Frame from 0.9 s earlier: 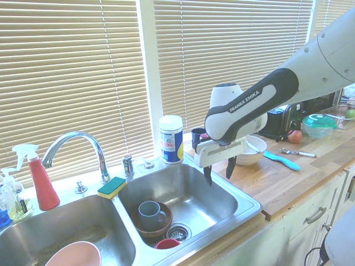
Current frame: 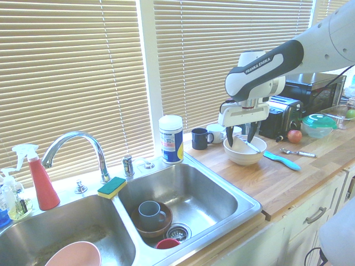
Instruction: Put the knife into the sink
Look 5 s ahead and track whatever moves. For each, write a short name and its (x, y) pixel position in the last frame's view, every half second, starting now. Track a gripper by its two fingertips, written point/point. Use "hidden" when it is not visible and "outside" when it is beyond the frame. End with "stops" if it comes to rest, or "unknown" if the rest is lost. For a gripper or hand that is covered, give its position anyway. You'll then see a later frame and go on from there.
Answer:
silver table knife: (248, 144) (248, 144) (248, 144) (248, 144) (247, 144) (238, 143) (213, 138) (189, 156) (178, 184) (180, 202) (184, 210)
robot gripper: (231, 147)/(248, 143) (245, 147)/(262, 145) (245, 154)/(261, 151) (246, 153)/(257, 150) (247, 151)/(254, 149) (239, 149)/(243, 147) (213, 145)/(218, 142) (190, 163)/(195, 160) (178, 191)/(183, 188) (180, 209)/(185, 207) (185, 217)/(189, 214)

